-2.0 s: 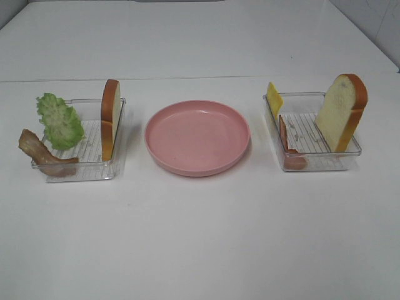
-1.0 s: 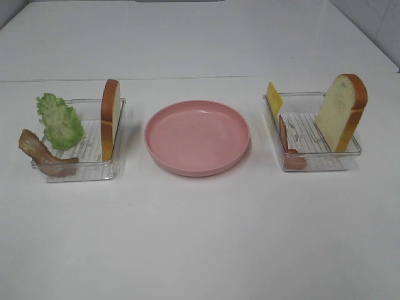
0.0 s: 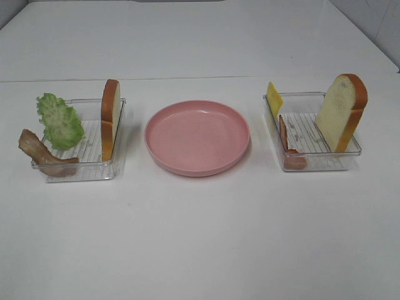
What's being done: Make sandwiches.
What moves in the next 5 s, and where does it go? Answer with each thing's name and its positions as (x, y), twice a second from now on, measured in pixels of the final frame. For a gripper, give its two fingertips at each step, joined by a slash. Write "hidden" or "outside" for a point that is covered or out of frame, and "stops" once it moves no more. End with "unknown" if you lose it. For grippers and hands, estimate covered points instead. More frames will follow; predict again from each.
white bread slice: (111, 120) (111, 120) (111, 120) (111, 120) (111, 120) (110, 121) (109, 122) (108, 123) (136, 83) (168, 67) (203, 104)
left gripper: outside outside outside (0, 82)/(32, 79) (38, 85)/(90, 84) (64, 91)/(110, 92) (81, 98)/(113, 100) (99, 105)/(115, 109) (120, 61)/(139, 66) (146, 44)/(167, 48) (181, 84)/(201, 87)

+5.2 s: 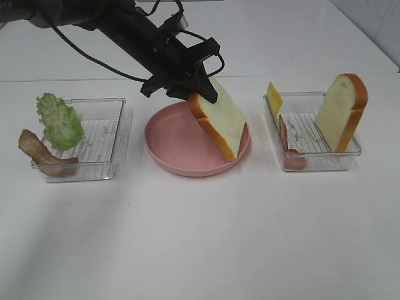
white bread slice: (217, 118) (217, 113) (210, 118) (203, 125) (196, 136) stops
green lettuce leaf: (60, 122) (60, 122) (60, 122) (60, 122) (60, 122) (60, 122) (60, 122) (60, 122) (60, 122) (61, 123) (77, 109)
left gripper: (196, 101)/(214, 102) (197, 97)/(214, 98) (185, 105)/(212, 101) (172, 114)/(210, 105) (142, 72)/(185, 70) (97, 36)/(145, 39) (41, 36)/(92, 36) (31, 79)/(77, 78) (24, 116)/(64, 114) (41, 111)/(56, 112) (64, 96)/(69, 98)

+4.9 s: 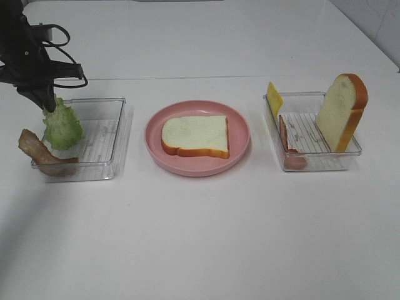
green lettuce leaf: (62, 123) (120, 69) (202, 82) (214, 113) (198, 129) (193, 129) stops
left gripper: (47, 111)/(53, 112) (110, 57)/(115, 58) (195, 71)/(200, 70) (206, 102)/(211, 101) (179, 115)/(190, 113) (141, 109)/(184, 108) (103, 63)/(151, 66) (22, 46)/(80, 45) (0, 115)/(40, 115) (3, 148)/(55, 151) (27, 146)/(56, 151)

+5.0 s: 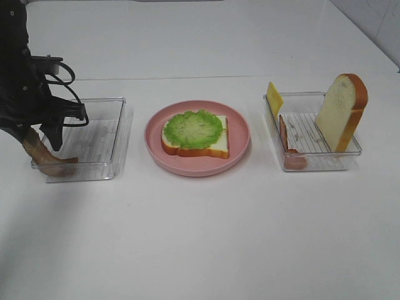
brown bacon strip: (46, 157) (72, 129) (99, 102) (158, 64) (209, 94) (212, 112) (198, 125) (193, 129) stops
left gripper: (27, 146)/(56, 151) (59, 118)/(77, 120) (91, 90)/(99, 90) (152, 52)/(157, 51) (206, 82)/(211, 80) (200, 100)/(213, 97) (171, 115)/(197, 109) outside outside outside outside

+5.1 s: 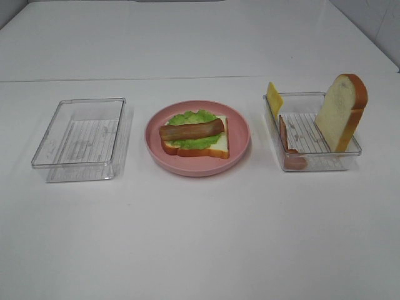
reddish bacon strip: (289, 146) (289, 146) (289, 146) (289, 146) (289, 146) (287, 144) (259, 124) (230, 103) (193, 87) (170, 102) (186, 122)
right gripper: outside outside outside (340, 87)/(378, 94) (290, 103)/(315, 106) (270, 123)/(295, 126) (247, 100)/(264, 104) (224, 78)/(233, 81) (193, 63)/(196, 67) (177, 87)/(181, 91) (192, 106)/(206, 112)

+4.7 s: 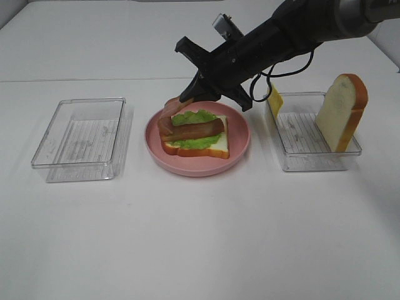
reddish bacon strip: (171, 112) (194, 127) (206, 134) stops
yellow cheese slice: (274, 101) (274, 101) (274, 101) (274, 101) (275, 102) (276, 102) (269, 89) (223, 85) (180, 113) (187, 130) (191, 133)
right gripper: (180, 98)/(184, 102) (199, 110)/(217, 118) (198, 105)/(234, 117) (233, 88)/(273, 91) (252, 90)/(280, 91) (265, 97)/(278, 98) (266, 86)/(270, 87) (221, 76)/(225, 79) (182, 102)/(185, 105) (191, 112)/(209, 119) (219, 91)/(256, 95)

